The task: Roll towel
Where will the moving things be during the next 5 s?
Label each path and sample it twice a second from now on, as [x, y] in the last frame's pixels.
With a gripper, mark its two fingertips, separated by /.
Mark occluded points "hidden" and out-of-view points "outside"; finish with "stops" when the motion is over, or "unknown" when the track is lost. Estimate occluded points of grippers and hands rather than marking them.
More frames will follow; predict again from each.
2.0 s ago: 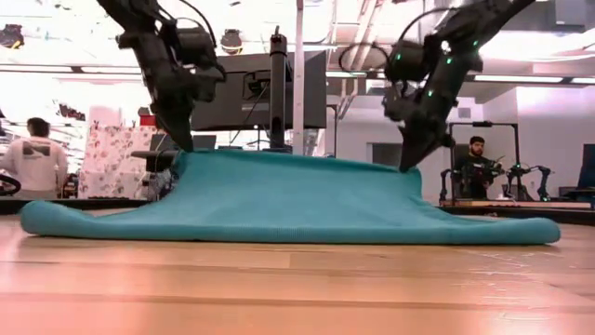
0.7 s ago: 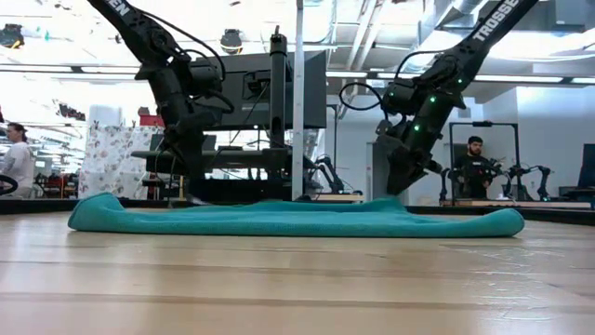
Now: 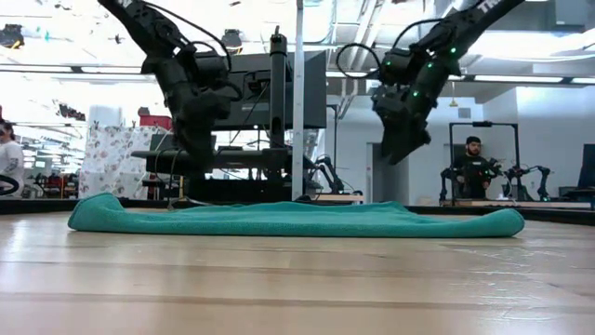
robot's left gripper: [210, 168]/[213, 164] [217, 200]/[220, 199] [221, 208]/[222, 208] [219, 213]/[220, 213] [225, 196]/[225, 196] [227, 185]/[227, 185] stops
robot's right gripper: [381, 157]/[390, 163] [386, 180]/[395, 185] [386, 181]/[395, 185] [385, 180]/[394, 185] [386, 181]/[392, 184] [387, 201]/[392, 203] [385, 204]/[389, 207] [389, 205]/[389, 205] [399, 193]/[405, 200] [385, 202]/[396, 215] [381, 198]/[386, 206]

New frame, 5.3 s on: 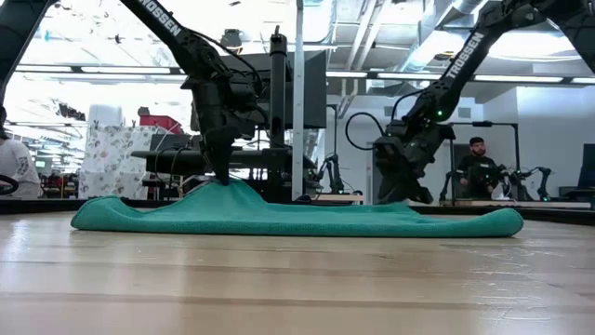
teal towel: [291, 217] [291, 214] [290, 210] [289, 208] [289, 213] [292, 220] [289, 220] [278, 221] [258, 221] [259, 221] [266, 221]
robot's left gripper: [227, 184]/[227, 184] [227, 185]/[227, 185] [226, 181]/[226, 181] [222, 169]/[222, 169] [220, 169]/[221, 169] [213, 157]/[214, 152] [160, 211]/[157, 204] [109, 230]/[105, 224] [175, 159]/[176, 149] [138, 205]/[142, 199] [147, 221]/[153, 219]
robot's right gripper: [379, 195]/[384, 202] [383, 200]/[385, 204] [387, 199]/[387, 199] [383, 179]/[383, 179] [380, 178]/[385, 183] [381, 134]/[385, 151] [403, 178]/[409, 194] [431, 214]/[437, 226] [375, 145]/[381, 157] [365, 205]/[372, 209] [400, 211]/[407, 215]

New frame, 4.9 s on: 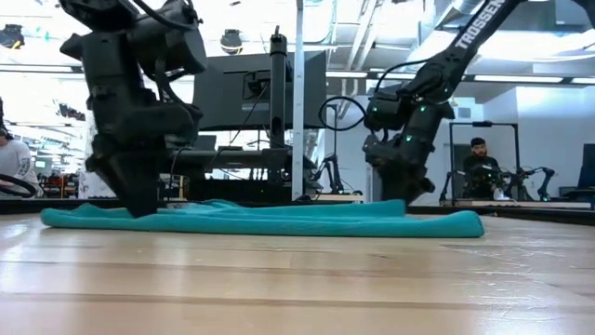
teal towel: [266, 221] [268, 221] [268, 221] [269, 226] [272, 231] [277, 234] [279, 236] [271, 236] [263, 236] [241, 236] [228, 236]
robot's left gripper: [145, 221]/[151, 219] [144, 199]/[146, 198] [258, 171]/[265, 160] [266, 260]/[276, 246] [193, 174]/[200, 157] [85, 198]/[89, 195] [76, 226]/[73, 225] [126, 197]/[126, 194] [201, 150]/[207, 134] [126, 266]/[139, 248] [108, 135]/[112, 121]
robot's right gripper: [390, 213]/[397, 217] [405, 184]/[409, 190] [385, 202]/[390, 205] [400, 213]/[405, 215] [401, 182]/[405, 186] [400, 206]/[405, 211] [423, 220]/[431, 225] [417, 177]/[426, 187] [377, 196]/[381, 202] [416, 215]/[416, 219] [416, 170]/[418, 179]

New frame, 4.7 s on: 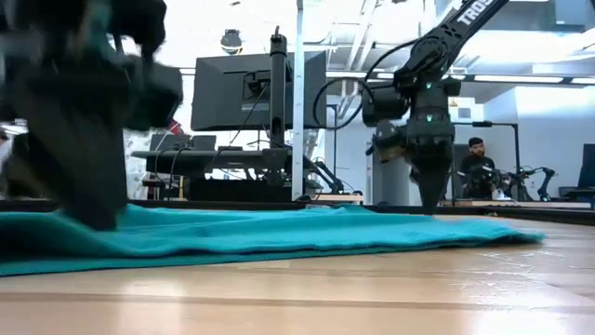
teal towel: [228, 236] [228, 236] [230, 236] [270, 237] [288, 238] [288, 238] [284, 239] stops
robot's left gripper: [103, 223]/[111, 205] [104, 171]/[108, 167] [119, 213]/[122, 214] [131, 211]/[132, 214] [157, 174]/[159, 170] [121, 155]/[122, 142] [53, 234]/[52, 227] [33, 226]/[30, 219] [55, 202]/[49, 192] [125, 94]/[110, 82] [150, 86]/[105, 58]
robot's right gripper: [427, 203]/[427, 209] [438, 184]/[440, 194] [463, 231]/[469, 239] [475, 233]/[486, 250] [426, 166]/[436, 186] [387, 211]/[396, 219] [394, 218]/[402, 224] [394, 215]/[402, 223] [384, 194]/[391, 205] outside/[412, 29] outside

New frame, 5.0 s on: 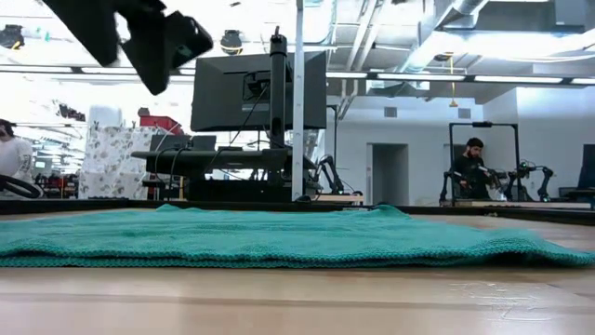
teal towel: [281, 239] [281, 239] [281, 239] [281, 239] [281, 239] [281, 238] [283, 238] [287, 224] [295, 188] [297, 176] [297, 220]
robot's left gripper: [150, 86]/[105, 58] outside outside [24, 238]/outside [33, 252]/outside [28, 257]/outside [37, 254]/[8, 277] outside outside outside outside
robot's right gripper: outside outside/[524, 183] [508, 268]/[459, 224] [496, 267]/[455, 226] [463, 263]/[431, 225] [475, 270]/[442, 235] [481, 273]/[448, 240] [510, 273]/[506, 270] outside outside outside

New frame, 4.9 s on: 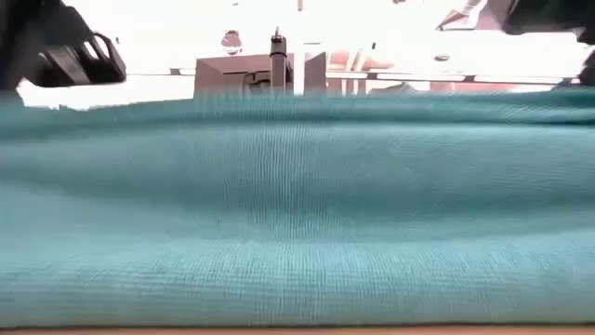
teal towel: [297, 211] [297, 254] [297, 253] [297, 261] stops
robot's left gripper: outside [19, 233]/[18, 233] [48, 233]/[45, 233] [87, 153]/[74, 143] [62, 136]/[47, 116] [20, 219]/outside outside outside [164, 130]/[148, 104] outside outside
robot's right gripper: outside outside outside [549, 146]/[532, 168] outside/[578, 162] [554, 240]/[554, 240] [572, 206]/[572, 206] outside outside/[593, 161] outside outside

